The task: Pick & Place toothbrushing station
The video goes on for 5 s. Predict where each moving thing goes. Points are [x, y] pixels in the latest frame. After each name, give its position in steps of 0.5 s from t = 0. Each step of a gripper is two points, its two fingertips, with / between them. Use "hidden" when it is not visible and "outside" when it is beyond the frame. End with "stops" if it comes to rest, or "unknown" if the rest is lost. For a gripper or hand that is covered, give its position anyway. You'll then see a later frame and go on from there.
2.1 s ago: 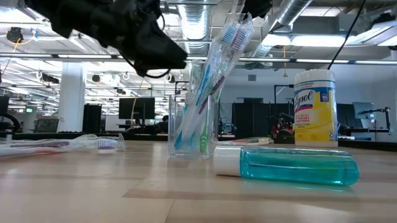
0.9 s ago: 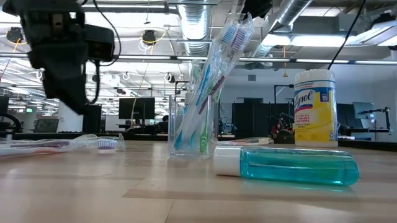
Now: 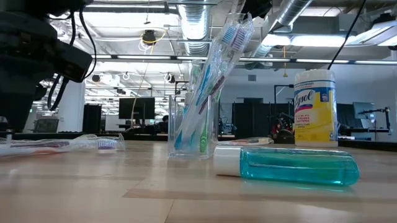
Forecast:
wrapped purple toothbrush: [63, 144] [63, 144] [62, 144] [64, 137] [72, 121] [106, 70] [117, 61] hidden hidden hidden hidden
robot's left gripper: [18, 129]/[19, 123] outside outside outside [11, 133]/[11, 132] [81, 88]/[81, 86] [95, 83]/[95, 81] [137, 28]/[136, 25] outside [178, 2]/[178, 0] outside
robot's right gripper: [242, 18]/[240, 23] [242, 18]/[240, 23] [242, 18]/[240, 23] [242, 18]/[240, 23] [242, 18]/[240, 23] outside/[220, 4] outside outside stops

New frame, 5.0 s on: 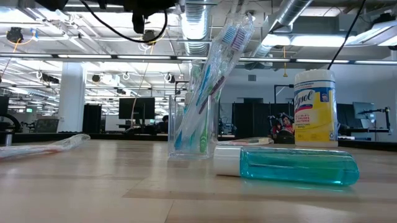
wrapped purple toothbrush: hidden hidden [207, 1] [207, 1] [207, 1] [210, 1] [214, 1] [219, 1] [222, 1] [235, 1] [215, 7]
robot's left gripper: outside outside outside outside outside [209, 0]/outside [208, 1]/outside [208, 0]/outside [208, 4]/outside stops
robot's right gripper: outside outside outside outside outside outside outside outside outside outside [220, 7]/[220, 7]

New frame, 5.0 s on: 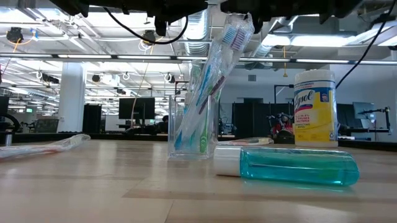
wrapped purple toothbrush: [215, 7] [211, 24] [207, 40] [203, 57] [203, 60] [203, 62] [202, 73] [200, 86] [195, 91] [182, 99] [182, 99]
robot's right gripper: [220, 7]/[220, 7] [203, 25]/[203, 26] [194, 41]/[194, 41] [192, 48]/[192, 48] [193, 53]/[193, 55] [192, 51]/[193, 54] [191, 62]/[191, 63] [190, 76]/[190, 77] [190, 75]/[191, 77] [193, 60]/[194, 64] [214, 46]/[215, 49]

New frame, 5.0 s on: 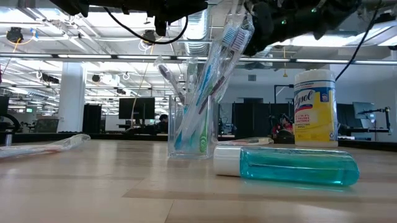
wrapped orange toothbrush: [242, 142] [242, 142] [242, 142] [242, 142] [242, 142] [242, 142] [242, 142] [242, 142] [242, 142] [242, 141] [243, 131]
robot's right gripper: [214, 46]/[215, 49] [236, 70]/[237, 71] [249, 91]/[250, 91] [257, 112]/[258, 111] [255, 131]/[256, 129] [255, 139]/[255, 136] [253, 139]/[252, 136] [254, 147]/[254, 144] [254, 145]/[254, 144] [254, 144]/[254, 144] [256, 136]/[256, 136]

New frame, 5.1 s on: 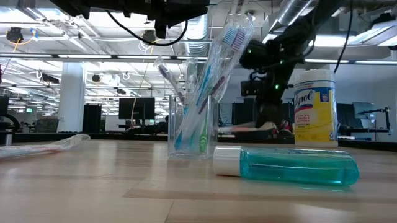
wrapped orange toothbrush: [243, 128] [244, 94] [245, 62] [248, 37] [244, 17] [237, 30] [226, 22] [215, 5] [215, 3] [217, 7] [218, 6]
robot's left gripper: [207, 10]/[209, 4] [207, 10]/[209, 4] [207, 10]/[209, 4] [207, 10]/[209, 4] [206, 7]/outside outside [199, 3]/outside [200, 11]/outside [206, 10]/outside [221, 9]/outside [223, 20]/outside
robot's right gripper: [256, 129]/[256, 129] [260, 94]/[260, 94] [264, 60]/[264, 60] [266, 36]/[266, 36] [270, 17]/[270, 17] [268, 20]/[268, 20] [251, 17]/[251, 17] [247, 4]/[247, 4] stops

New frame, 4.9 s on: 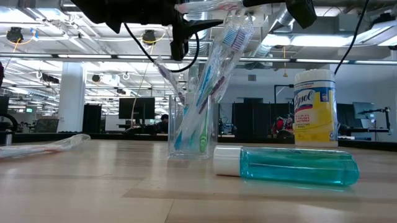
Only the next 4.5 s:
wrapped orange toothbrush: [217, 6] [220, 9] [222, 4] [217, 6] [215, 7] [215, 9] [203, 6] [183, 0] [175, 0] [187, 2]
robot's left gripper: [223, 20]/outside [239, 9]/outside [247, 7]/outside outside outside outside outside outside outside outside
robot's right gripper: [244, 4]/[244, 4] [244, 5]/[244, 4] [244, 4]/[244, 4] [244, 4]/[244, 4] outside outside [271, 9]/[270, 2] [280, 22]/[280, 16] [282, 24]/[282, 19] [282, 25]/[282, 19]

